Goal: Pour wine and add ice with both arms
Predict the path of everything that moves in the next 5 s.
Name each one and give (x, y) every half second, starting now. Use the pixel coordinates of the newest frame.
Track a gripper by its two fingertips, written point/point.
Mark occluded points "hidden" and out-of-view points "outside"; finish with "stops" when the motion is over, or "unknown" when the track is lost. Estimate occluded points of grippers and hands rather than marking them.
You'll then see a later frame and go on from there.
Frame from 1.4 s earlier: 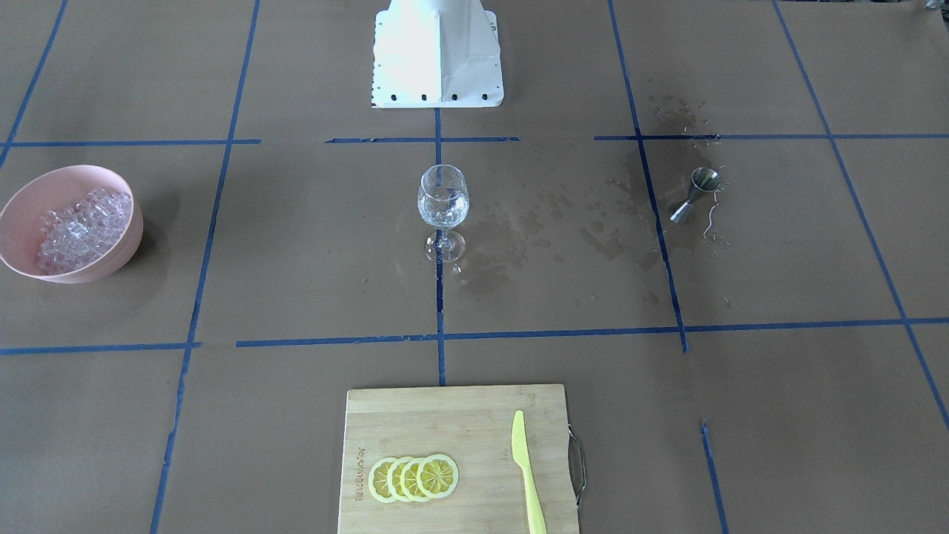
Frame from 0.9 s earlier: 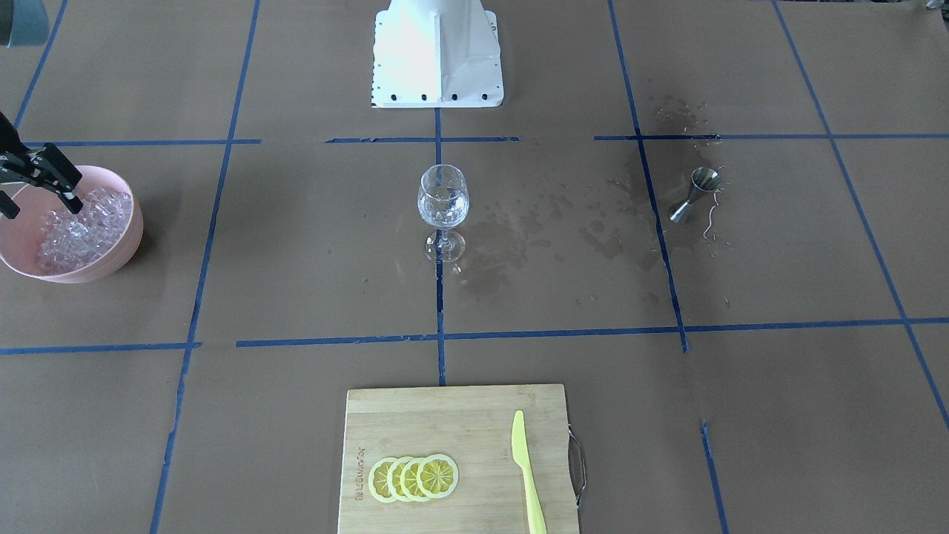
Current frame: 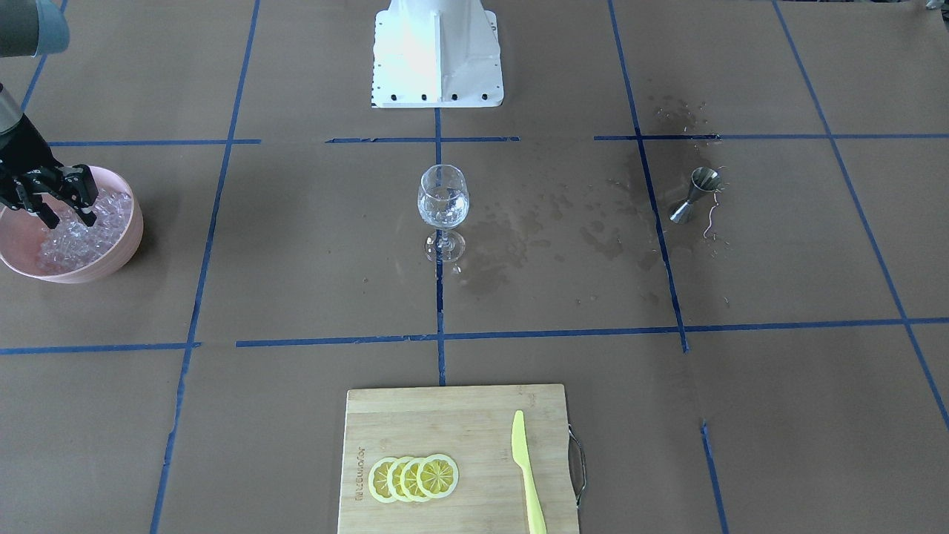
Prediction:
clear ice cube: (77, 228) (77, 228) (77, 228) (77, 228) (77, 228) (77, 228) (77, 227) (77, 226) (92, 218) (117, 207) (216, 187)
robot's right gripper: (94, 224)/(58, 226) (93, 226)/(61, 227) (95, 226)/(66, 228) (94, 228)/(68, 230) (94, 230)/(66, 232) (93, 231)/(65, 233) (91, 232)/(67, 234) (90, 230)/(74, 231) (87, 206)/(70, 209) (131, 212)/(114, 216) (233, 200)/(215, 204)

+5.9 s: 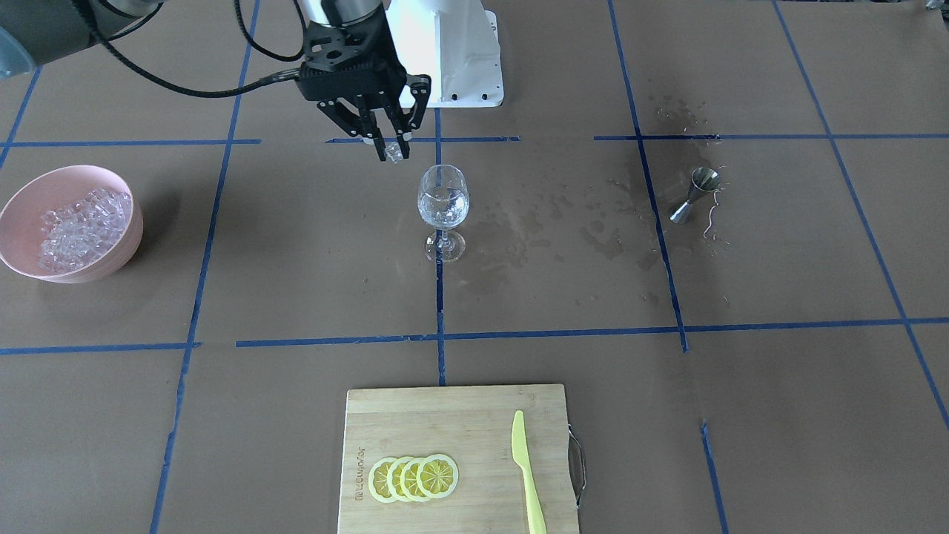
clear ice cube: (393, 151) (410, 160) (427, 168) (442, 177) (443, 196) (443, 208) stops
robot's right gripper: (406, 156)/(388, 158) (464, 169)/(446, 170) (455, 178)/(437, 177) (455, 179)/(434, 178) (476, 171)/(416, 171) (422, 174)/(355, 178) (273, 202)/(199, 215) (84, 228)/(4, 249) outside outside outside

